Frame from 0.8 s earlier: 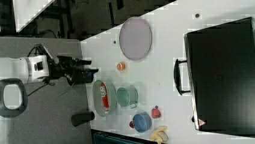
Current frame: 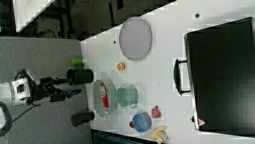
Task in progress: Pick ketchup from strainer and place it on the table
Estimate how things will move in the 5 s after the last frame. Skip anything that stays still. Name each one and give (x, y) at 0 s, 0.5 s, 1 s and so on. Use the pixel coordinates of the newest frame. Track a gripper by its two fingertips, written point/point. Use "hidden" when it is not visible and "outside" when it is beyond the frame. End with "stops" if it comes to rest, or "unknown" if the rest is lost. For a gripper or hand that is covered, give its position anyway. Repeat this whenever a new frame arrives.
red plush ketchup bottle: (104, 97) (104, 97) (104, 97) (104, 97) (104, 98) (103, 99) (102, 100) (103, 90) (103, 80) (105, 70) (132, 70)
black robot gripper: (81, 91)/(72, 80) (80, 95)/(74, 90) (80, 99)/(76, 99) (97, 95)/(93, 95) (107, 95)/(104, 95) (107, 98)/(104, 97) (108, 99)/(105, 98) (109, 89)/(106, 88) (111, 78)/(108, 78) (114, 69)/(110, 68) (140, 72)/(140, 69)

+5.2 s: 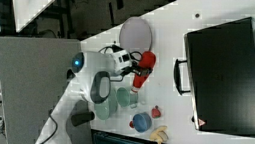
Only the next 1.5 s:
red plush ketchup bottle: (143, 70) (146, 80) (146, 83) (147, 86)
black robot gripper: (151, 73)/(153, 69) (152, 81)/(154, 78) (142, 79)/(146, 76) (135, 78)/(139, 75)

